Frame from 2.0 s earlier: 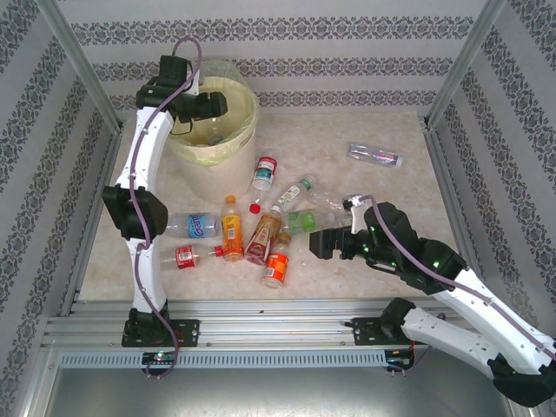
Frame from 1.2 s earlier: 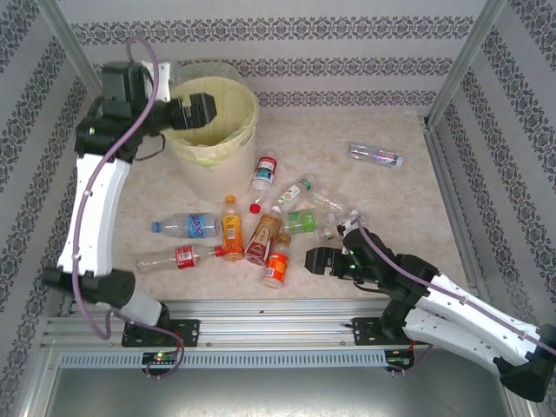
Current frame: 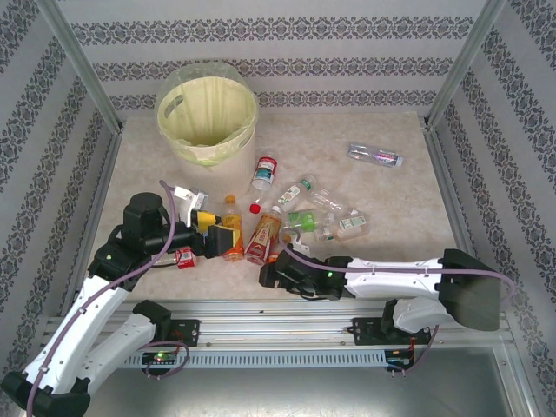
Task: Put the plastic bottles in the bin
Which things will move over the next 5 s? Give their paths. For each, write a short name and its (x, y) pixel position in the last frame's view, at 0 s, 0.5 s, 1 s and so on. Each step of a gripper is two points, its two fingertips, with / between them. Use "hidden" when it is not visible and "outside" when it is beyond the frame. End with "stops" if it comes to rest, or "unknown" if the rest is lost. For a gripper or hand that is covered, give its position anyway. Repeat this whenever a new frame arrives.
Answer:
small bottle with orange barcode label: (277, 261) (277, 261) (278, 260) (291, 252) (292, 246) (289, 249) (289, 249) (292, 244) (287, 212) (251, 136) (226, 103)
robot's left gripper: (221, 219)/(239, 233) (221, 219)/(239, 233) (221, 219)/(239, 233) (222, 232)/(241, 236) (253, 244)/(270, 241) (273, 243)/(290, 234) (281, 241)/(292, 234) (284, 236)/(292, 231) (278, 202)/(287, 199) (238, 118)/(250, 114) (202, 75)/(218, 71)
robot's right gripper: (265, 277)/(291, 283) (262, 276)/(287, 283) (268, 272)/(285, 277) (285, 266)/(300, 269) (287, 263)/(299, 263) (286, 268)/(297, 267) (286, 268)/(297, 267) (286, 266)/(300, 264) (292, 253)/(311, 245) (300, 234)/(323, 221) (304, 230)/(331, 218)

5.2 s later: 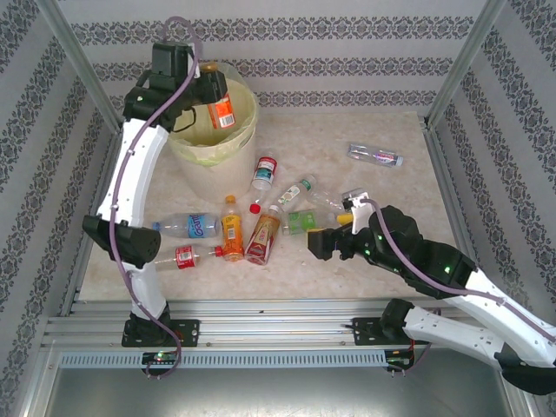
small bottle with orange barcode label: (218, 101) (221, 124) (222, 132) hidden hidden hidden hidden hidden hidden hidden hidden
tea bottle with red and gold label: (264, 236) (264, 236) (264, 236) (264, 236) (264, 236) (264, 236) (265, 236) (267, 233) (269, 224) (272, 216) (273, 181)
robot's left gripper: (202, 85)/(219, 82) (209, 110)/(226, 109) (208, 115)/(234, 114) (197, 120)/(229, 120) (202, 159)/(234, 163) (240, 221)/(268, 231) (250, 237)/(278, 245) (254, 240)/(279, 247) (252, 243)/(272, 249) (253, 237)/(271, 242) (269, 201)/(286, 206)
robot's right gripper: (308, 232)/(336, 220) (308, 230)/(337, 219) (302, 220)/(331, 210) (286, 220)/(314, 209) (286, 216)/(314, 206) (295, 215)/(323, 209) (308, 215)/(334, 213) (310, 219)/(336, 218) (312, 219)/(337, 219) (310, 216)/(333, 216) (306, 206)/(328, 204)

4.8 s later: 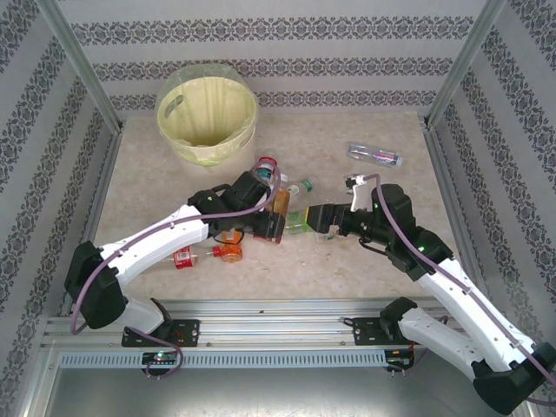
tea bottle with red and gold label: (274, 210) (273, 136) (234, 89) (213, 90) (211, 108) (210, 125) (208, 139) stops
robot's left gripper: (262, 222)/(279, 227) (261, 155)/(278, 158) (226, 110)/(242, 106) (205, 110)/(222, 105) (202, 130)/(223, 128) (197, 125)/(226, 122) (189, 143)/(222, 141) (201, 211)/(234, 210) (214, 232)/(243, 228) (222, 236)/(245, 232) (224, 238)/(241, 236)
robot's right gripper: (306, 211)/(328, 210) (307, 202)/(328, 200) (313, 207)/(336, 204) (315, 208)/(339, 206) (316, 210)/(339, 208) (316, 211)/(340, 209) (314, 213)/(337, 211) (306, 213)/(328, 212) (303, 216)/(325, 214) (300, 219)/(323, 218) (298, 220)/(321, 220)

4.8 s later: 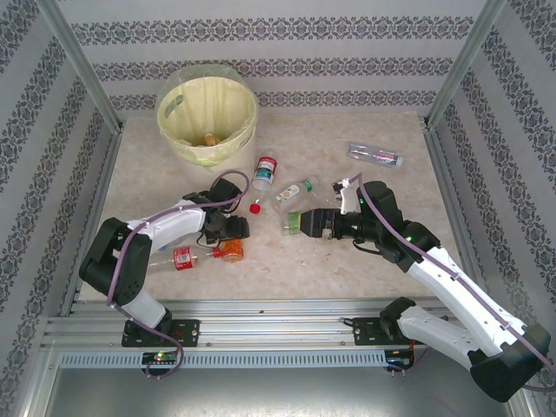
juice bottle with yellow-orange label: (232, 230) (232, 224) (231, 218) (246, 186) (264, 149) (246, 99) (218, 98) (209, 108) (214, 133) (217, 135) (222, 129)
water bottle with blue label: (183, 234) hidden hidden hidden (184, 222) (180, 218) (181, 218) (185, 222) (185, 222) (180, 218) hidden
cola bottle with red label: (176, 259) (176, 265) (176, 271) stops
robot's left gripper: (222, 238)/(243, 235) (224, 235)/(241, 233) (225, 226)/(241, 225) (236, 218)/(251, 220) (255, 161)/(270, 167) (234, 108)/(251, 113) (200, 103)/(217, 108) (199, 114)/(217, 118) (199, 120)/(224, 125) (195, 110)/(228, 115) (228, 180)/(255, 190)
robot's right gripper: (299, 220)/(322, 220) (298, 221)/(320, 220) (305, 226)/(329, 224) (306, 224)/(330, 223) (306, 219)/(330, 217) (308, 218)/(331, 216) (313, 222)/(336, 219) (314, 223)/(339, 222) (318, 224)/(343, 223) (323, 210)/(351, 212) (331, 209)/(360, 213)

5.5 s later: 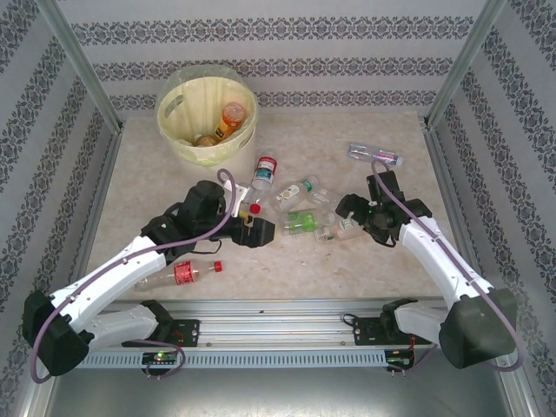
clear square bottle with pale label: (343, 228) (343, 228) (343, 228) (342, 229) (345, 228) (331, 232) (321, 235) (316, 235) (305, 221) (292, 196) (278, 172)
robot's left gripper: (253, 219)/(276, 229) (263, 221)/(285, 230) (264, 223)/(287, 232) (268, 227)/(290, 236) (277, 231)/(298, 238) (292, 234)/(311, 239) (302, 234)/(318, 236) (309, 232)/(323, 235) (313, 232)/(322, 233) (307, 226)/(316, 229) (286, 182)/(299, 187)
robot's right gripper: (344, 211)/(370, 228) (355, 209)/(371, 232) (355, 212)/(367, 236) (353, 215)/(362, 234) (359, 211)/(368, 226) (337, 207)/(350, 217) (321, 206)/(335, 213) (313, 209)/(326, 215) (310, 209)/(325, 214) (313, 197)/(332, 208) (317, 195)/(333, 196)

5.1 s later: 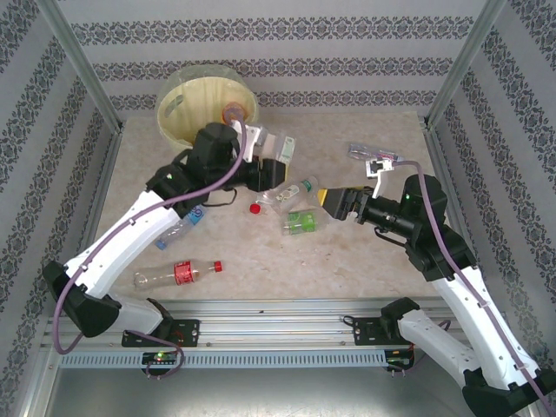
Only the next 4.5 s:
clear square bottle with pale label: (275, 165) (240, 119) (221, 120) (207, 127) (203, 136) stops
robot's left gripper: (269, 165)/(285, 169) (225, 114)/(245, 116) (205, 103)/(224, 102) (195, 115)/(220, 113) (193, 114)/(221, 111) (207, 150)/(237, 155) (248, 205)/(272, 220) (254, 220)/(279, 235) (254, 227)/(278, 241) (255, 229)/(280, 243)
robot's right gripper: (319, 193)/(336, 192) (321, 199)/(340, 197) (328, 206)/(350, 204) (330, 208)/(356, 209) (332, 207)/(358, 217) (332, 211)/(353, 227) (319, 210)/(339, 229) (308, 211)/(328, 231) (302, 206)/(321, 224) (305, 210)/(322, 222)

